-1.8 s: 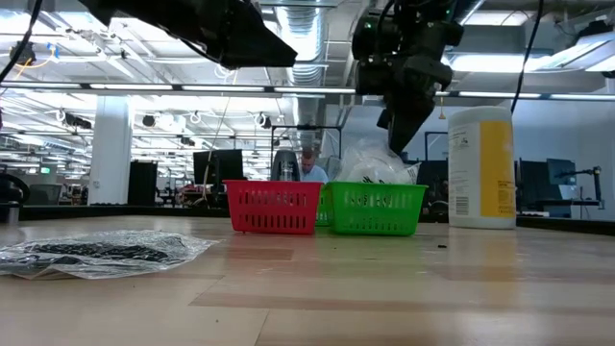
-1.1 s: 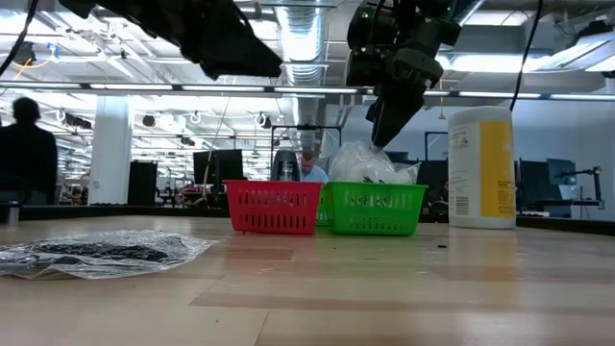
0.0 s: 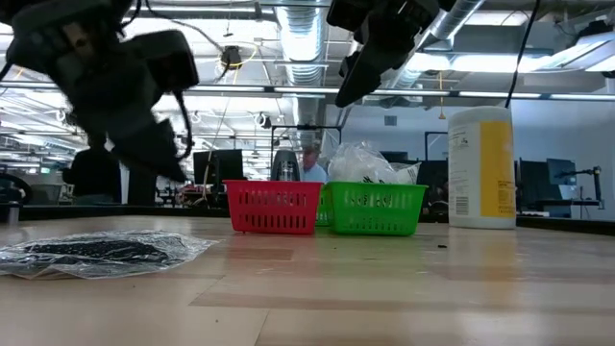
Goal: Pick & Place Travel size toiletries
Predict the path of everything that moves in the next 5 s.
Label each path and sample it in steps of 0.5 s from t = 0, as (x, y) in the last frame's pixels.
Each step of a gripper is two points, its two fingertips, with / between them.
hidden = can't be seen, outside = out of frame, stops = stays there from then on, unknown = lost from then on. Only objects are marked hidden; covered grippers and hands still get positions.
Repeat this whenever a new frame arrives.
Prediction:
black disc in clear plastic bag: (101, 254) (101, 254) (101, 254) (99, 245) (96, 234) (111, 209) (197, 126) (241, 88) (257, 79) (272, 75) (280, 79)
robot's left gripper: (186, 175)/(178, 159) (158, 227)/(149, 211) (149, 244)/(140, 226) (140, 263)/(130, 248) (128, 262)/(127, 262) (165, 160)/(165, 160) (207, 68)/(207, 68) (230, 46)/(230, 46) (244, 36)/(244, 36) (254, 36)/(254, 36) (258, 35)/(258, 35)
robot's right gripper: (349, 91)/(338, 108) (349, 91)/(338, 108) (349, 91)/(338, 108) (350, 92)/(339, 109) (350, 92)/(339, 109) (351, 93)/(340, 109) (349, 92)/(339, 109) (328, 72)/(320, 92) (297, 36)/(291, 60) (288, 47)/(287, 67) (276, 82)/(275, 92)

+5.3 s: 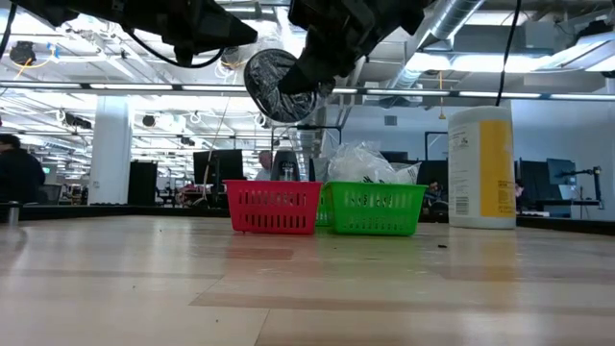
black disc in clear plastic bag: (282, 80) (283, 79) (305, 95) (320, 114) (323, 138) (322, 164) (320, 166) (317, 168) hidden hidden hidden
robot's left gripper: (257, 38)/(257, 37) (253, 46)/(256, 42) (252, 44)/(255, 38) (249, 35)/(251, 28) (248, 34)/(250, 27) (244, 46)/(246, 39) (244, 48)/(246, 41) (244, 48)/(246, 41) (244, 48)/(246, 41) (243, 48)/(244, 42) (201, 81)/(200, 73)
robot's right gripper: (280, 91)/(280, 93) (282, 91)/(282, 92) (303, 98)/(303, 99) (320, 123)/(321, 123) (326, 143)/(326, 143) (325, 175)/(326, 175) (324, 179)/(325, 178) (320, 177)/(324, 177) (317, 177)/(325, 176) (306, 169)/(313, 170) (302, 158)/(307, 162)

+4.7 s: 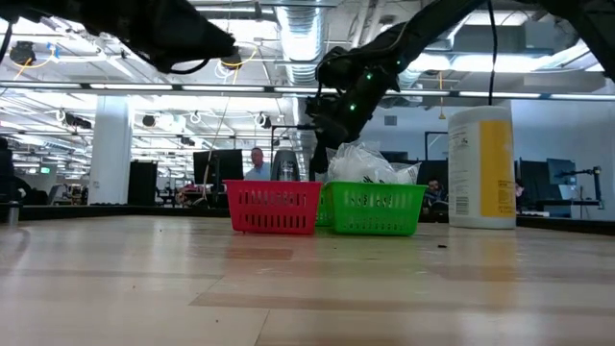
robot's left gripper: (236, 49)/(237, 42) (159, 107)/(155, 97) (25, 170)/(17, 158) outside outside outside outside outside outside outside (75, 100)/(75, 100)
robot's right gripper: (310, 170)/(316, 172) (298, 150)/(302, 155) (293, 144)/(294, 149) (293, 144)/(295, 149) (293, 144)/(295, 149) (293, 143)/(294, 149) (293, 144)/(293, 149) (294, 144)/(294, 149) (294, 145)/(294, 149) (291, 147)/(292, 151) (283, 139)/(284, 145)

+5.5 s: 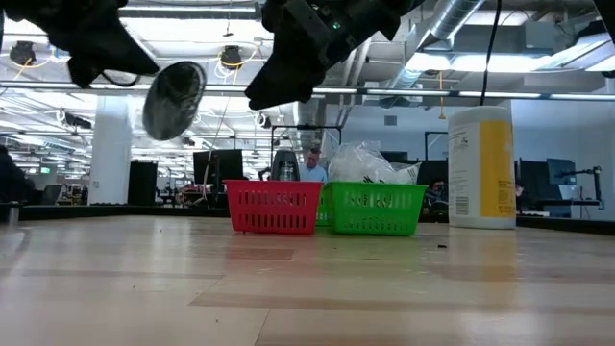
black disc in clear plastic bag: (174, 100) (192, 83) (211, 66) (223, 73) (271, 105) (307, 129) (323, 146) (325, 162) (323, 166) (319, 173) (315, 187)
robot's left gripper: (157, 74)/(157, 74) (190, 45)/(190, 45) (197, 39)/(197, 39) (200, 48)/(201, 46) (197, 43)/(200, 37) (204, 54)/(207, 48) stops
robot's right gripper: (248, 98)/(251, 108) (223, 62)/(228, 76) (221, 60)/(222, 62) (231, 76)/(232, 78) (277, 107)/(278, 107) (313, 131)/(314, 131) (331, 141)/(332, 142) (332, 167)/(333, 167) (328, 175)/(329, 175) (323, 171)/(325, 171) (314, 167)/(321, 168)

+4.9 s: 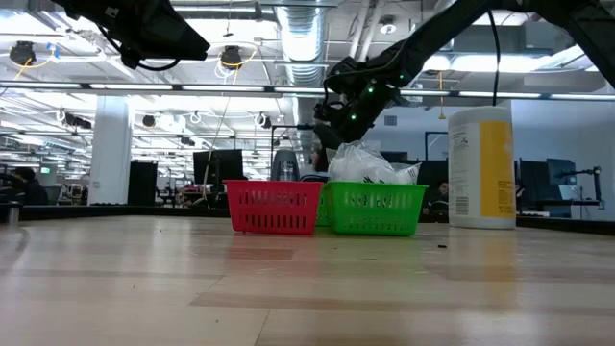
robot's left gripper: (207, 55)/(210, 49) (207, 55)/(210, 49) (207, 57)/(209, 51) (207, 55)/(210, 50) (203, 43)/(205, 39) (186, 50)/(187, 45) (164, 51)/(163, 45) (164, 73)/(163, 68) (164, 78)/(163, 73) stops
robot's right gripper: (316, 170)/(321, 170) (298, 130)/(307, 135) (294, 46)/(298, 55) (340, 17)/(340, 27) (387, 21)/(386, 31) (423, 31)/(421, 40) (450, 61)/(447, 70) (456, 94)/(452, 102) stops

